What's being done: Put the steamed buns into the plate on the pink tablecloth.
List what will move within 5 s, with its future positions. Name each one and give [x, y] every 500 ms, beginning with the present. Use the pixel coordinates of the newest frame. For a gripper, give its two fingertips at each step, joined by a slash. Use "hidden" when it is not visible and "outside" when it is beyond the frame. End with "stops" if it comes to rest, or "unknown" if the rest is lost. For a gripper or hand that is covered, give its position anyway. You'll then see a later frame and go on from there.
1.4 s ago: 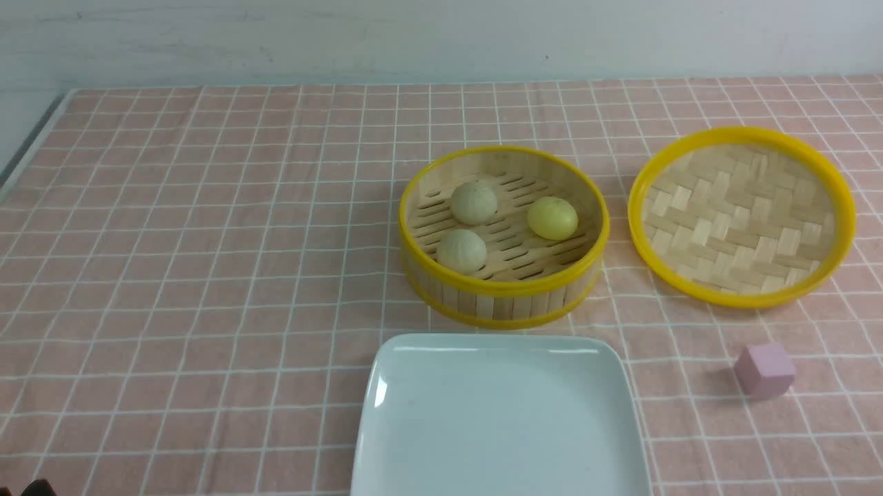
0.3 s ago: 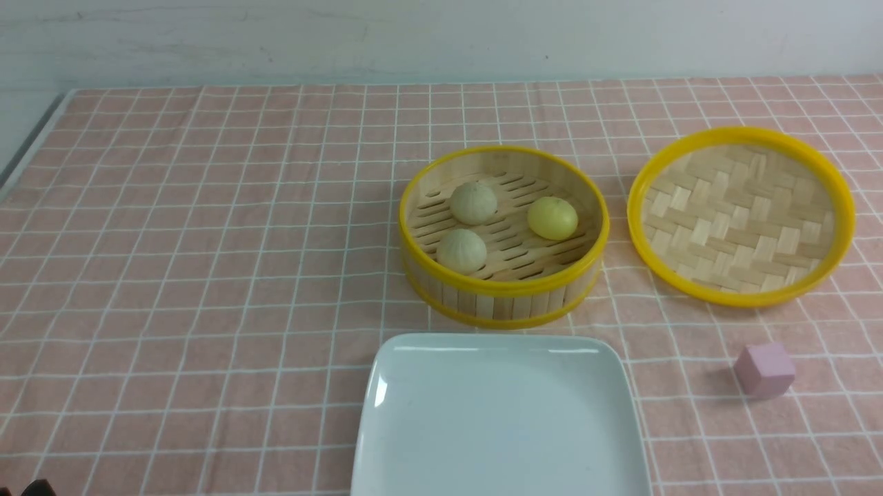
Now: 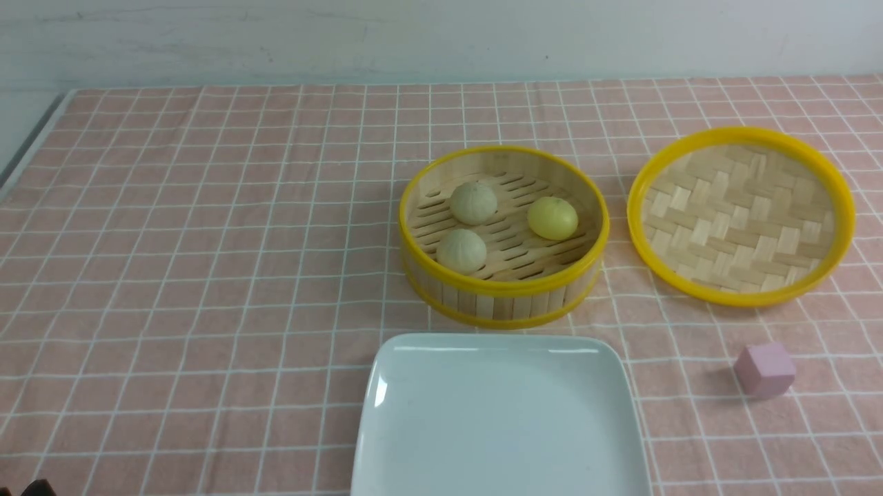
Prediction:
yellow steamed bun: [552, 218] [552, 218] [552, 218] [552, 218] [552, 218] [552, 218] [554, 259] [558, 329] [562, 398] [562, 416] [561, 417]
robot's left gripper: outside outside/[101, 486] [114, 485]/[109, 459] [140, 484]/[140, 484] [176, 488]/[177, 487] [170, 462]/[176, 460] [169, 463]/[178, 458] [169, 468]/[181, 462] [168, 470]/[182, 463] [166, 471]/[183, 463] [163, 461]/[181, 452]
robot's right gripper: outside outside outside outside [700, 348]/[709, 347] [555, 201]/[582, 192] [540, 221]/[561, 212] [589, 166]/[591, 166] [562, 384]/[565, 382] [532, 416]/[571, 385] [770, 268]/[773, 266]

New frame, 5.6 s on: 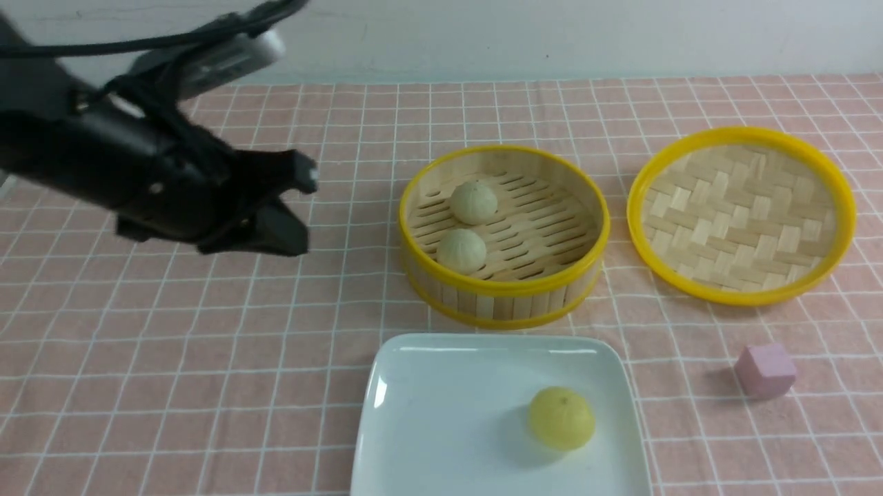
white steamed bun: [461, 251] [461, 251] [461, 230] [444, 185] [440, 412] stops
white steamed bun: [473, 201] hidden hidden [473, 201] [473, 201] [473, 201] [473, 201] [443, 152] [394, 69] hidden hidden
robot's left gripper: [300, 242]/[300, 242] [441, 230]/[476, 231] [453, 246]/[474, 247] [420, 129]/[424, 129] [436, 396]/[447, 395] [416, 336]/[457, 333] [453, 184]/[460, 183] [456, 209]/[485, 206] [438, 95]/[441, 95] [432, 264]/[437, 264] outside

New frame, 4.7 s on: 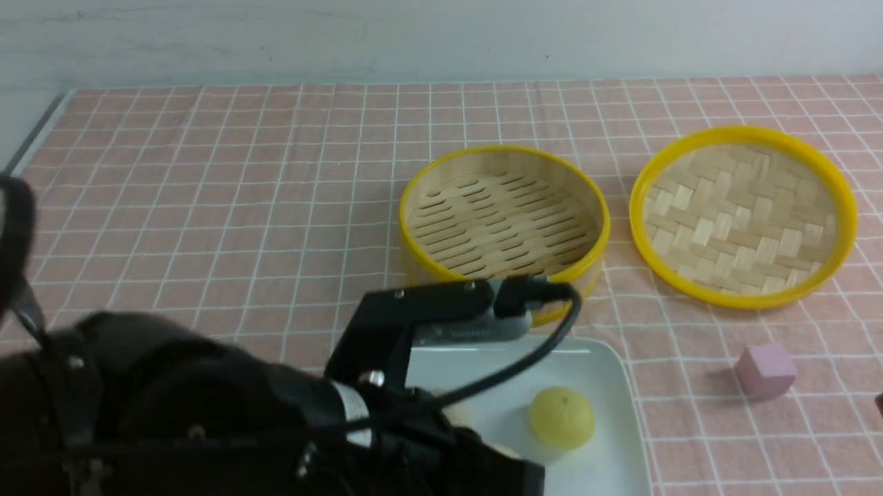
robot's left gripper: [492, 485]/[497, 486] outside outside outside [535, 424]/[539, 425] [516, 469]/[531, 473] [496, 414]/[552, 431] [503, 402]/[505, 403] [495, 417]/[495, 417] [487, 428]/[488, 428] [394, 358]/[395, 358]
robot's right gripper: outside [882, 408]/outside outside [882, 419]/outside [882, 421]/outside outside outside outside outside outside outside

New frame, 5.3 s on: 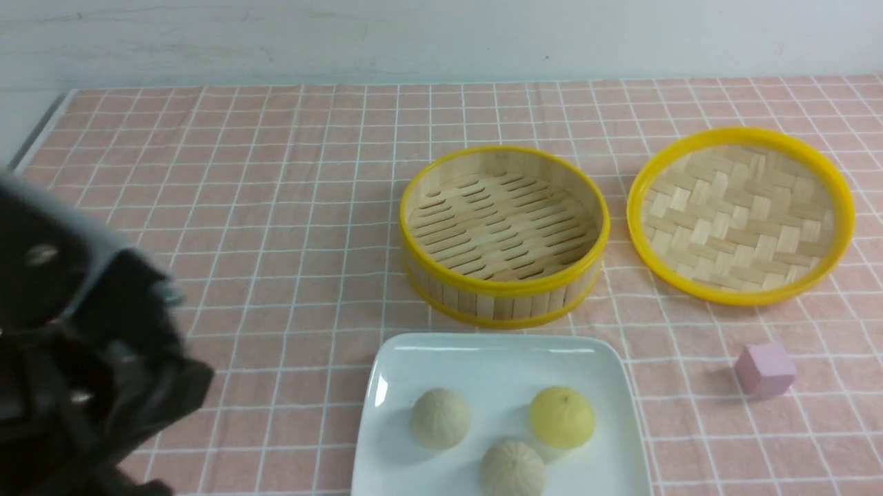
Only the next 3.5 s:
robot's left gripper: [214, 374]/[215, 374] [152, 340]/[154, 340] [144, 382]/[147, 382] [116, 412]/[122, 412] outside outside outside outside

